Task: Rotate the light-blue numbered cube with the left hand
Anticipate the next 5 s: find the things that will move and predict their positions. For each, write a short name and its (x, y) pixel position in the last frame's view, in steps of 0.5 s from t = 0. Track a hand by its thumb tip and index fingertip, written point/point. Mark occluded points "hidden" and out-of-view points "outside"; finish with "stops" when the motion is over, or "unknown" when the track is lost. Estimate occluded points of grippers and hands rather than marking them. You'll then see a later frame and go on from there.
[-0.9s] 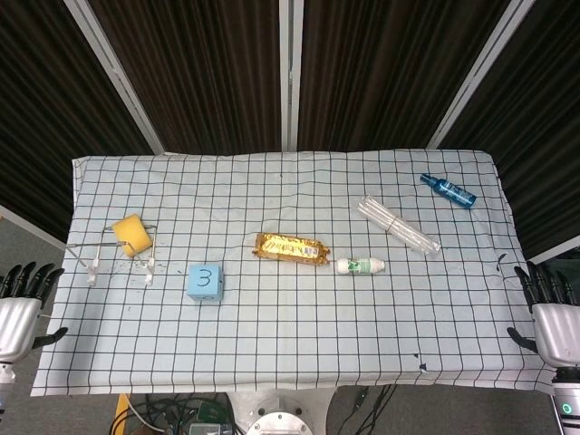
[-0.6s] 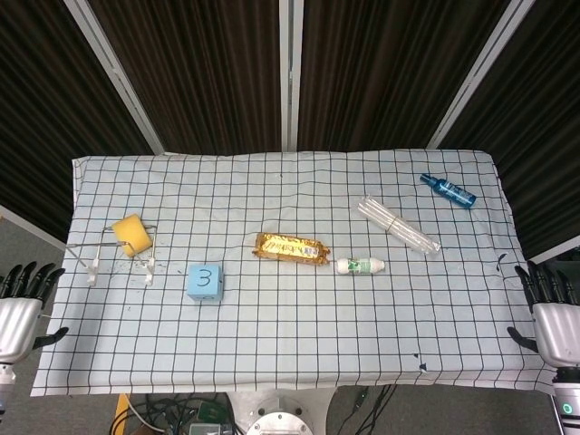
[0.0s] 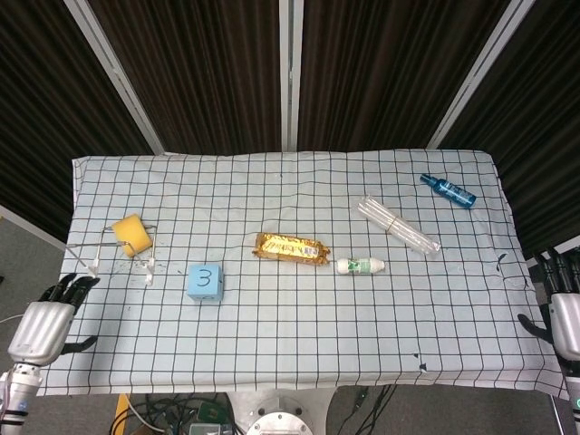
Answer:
light-blue numbered cube: (206, 283) (206, 283) (206, 283) (205, 282) (202, 277) (204, 270) (207, 263) (211, 257) (208, 253) (213, 251) (218, 249)
left robot hand: (96, 338)/(98, 279) (151, 337)/(160, 304) (174, 344)/(190, 309) (176, 333)/(192, 298) (171, 322)/(184, 287) (175, 311)/(188, 276) (174, 292)/(189, 259) (179, 277)/(195, 247) (180, 264)/(196, 236) (191, 258)/(208, 232) (202, 253)/(221, 228)
right robot hand: (519, 315)/(536, 253) (527, 308)/(549, 246) (526, 308)/(546, 245) (530, 309)/(550, 247) (527, 308)/(547, 247) (527, 308)/(546, 247) (528, 308)/(546, 246) stops

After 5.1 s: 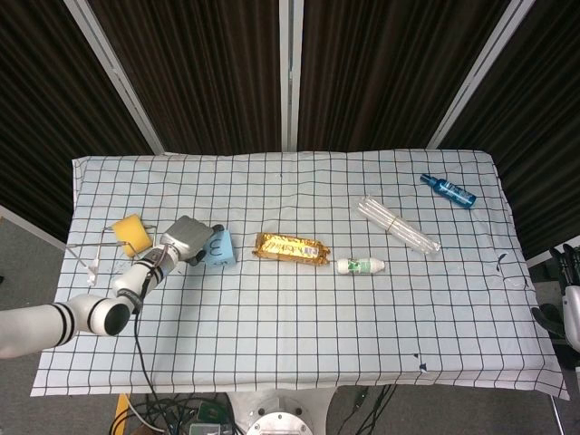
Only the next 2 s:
left robot hand: (205, 252)/(223, 227) (210, 248)/(227, 225) (177, 227)/(190, 191) (72, 313)/(63, 258) (72, 334)/(64, 279)
right robot hand: (532, 309)/(551, 248) (536, 309)/(555, 248) (535, 308)/(554, 248) (526, 320)/(541, 260) (517, 327)/(526, 268)

